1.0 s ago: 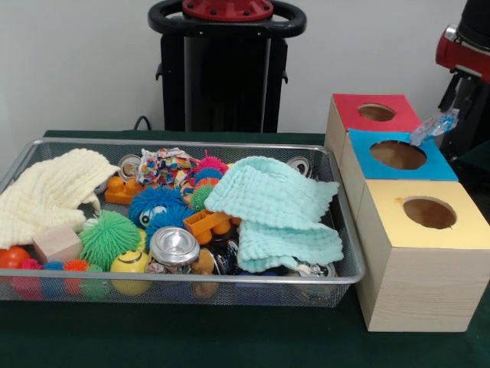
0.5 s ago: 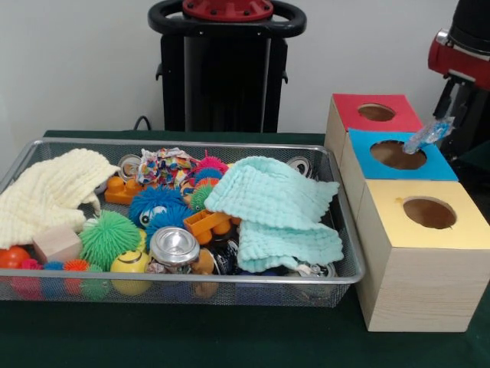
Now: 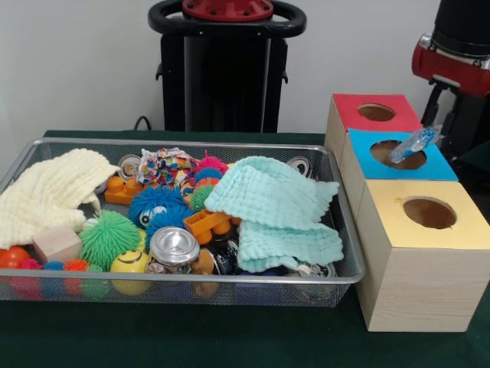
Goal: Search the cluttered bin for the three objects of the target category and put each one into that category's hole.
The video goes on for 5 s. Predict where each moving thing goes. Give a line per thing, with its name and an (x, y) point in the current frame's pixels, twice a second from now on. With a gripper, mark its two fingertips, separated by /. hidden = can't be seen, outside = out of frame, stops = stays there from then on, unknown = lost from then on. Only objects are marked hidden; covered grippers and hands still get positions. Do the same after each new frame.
crushed clear plastic bottle: (416, 144) (416, 159) (416, 167) stops
gripper: (430, 130)/(423, 127) (441, 132)/(413, 120) (448, 128)/(420, 117) (440, 124)/(412, 113) (397, 142)/(371, 130) (355, 160)/(330, 147) (351, 164)/(326, 151) (353, 163)/(327, 150) (361, 154)/(336, 140) (372, 135)/(346, 121) (384, 139)/(356, 125)

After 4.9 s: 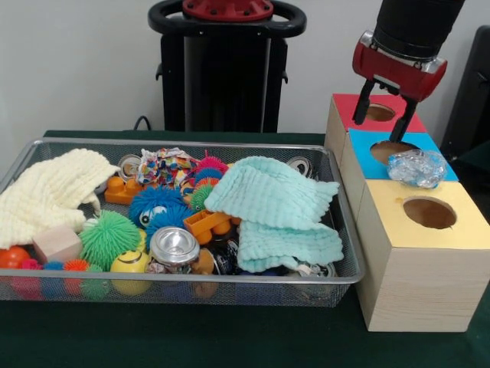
crushed clear plastic bottle: (416, 168) (417, 168) (419, 167) (423, 163) (424, 165) (430, 167) (433, 169) (433, 169) (452, 170) hidden hidden
gripper: (384, 139)/(356, 125) (394, 155)/(366, 141) (408, 175)/(379, 161) (415, 185)/(385, 170) (412, 184)/(386, 172) (396, 179)/(396, 179) (396, 179)/(396, 179) (397, 179)/(396, 179) (414, 184)/(384, 170) (416, 183)/(386, 168) (416, 182)/(386, 167)

